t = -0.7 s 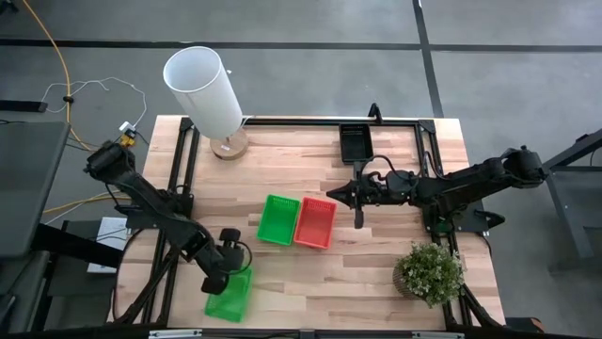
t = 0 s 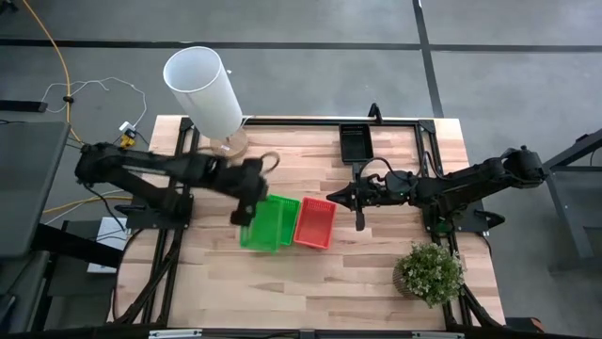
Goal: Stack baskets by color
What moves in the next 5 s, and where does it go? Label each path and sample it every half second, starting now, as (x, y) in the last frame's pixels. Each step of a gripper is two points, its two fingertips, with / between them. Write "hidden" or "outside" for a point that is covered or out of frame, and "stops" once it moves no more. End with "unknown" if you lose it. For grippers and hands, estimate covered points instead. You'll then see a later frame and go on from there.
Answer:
green plastic basket: (262, 225) (269, 223) (274, 222) (274, 219) stops
robot's left gripper: (266, 201)/(266, 201) (279, 195)/(279, 195) (277, 201)/(277, 201) (277, 197)/(275, 202) (281, 175)/(279, 189) (271, 183)/(268, 197) (251, 198)/(250, 200) (245, 192)/(245, 192) stops
robot's right gripper: (327, 198)/(327, 198) (327, 200)/(327, 200) (327, 200)/(327, 200) (327, 200)/(327, 200) (327, 200)/(327, 200) (327, 200)/(327, 200) (327, 195)/(327, 195) (327, 192)/(327, 192) (345, 184)/(345, 184) (351, 183)/(351, 183) (376, 181)/(376, 181)

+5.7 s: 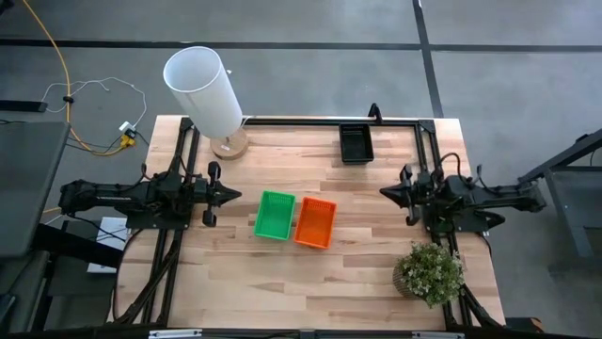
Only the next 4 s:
robot's left gripper: (241, 195)/(241, 195) (239, 198)/(239, 198) (234, 209)/(234, 209) stops

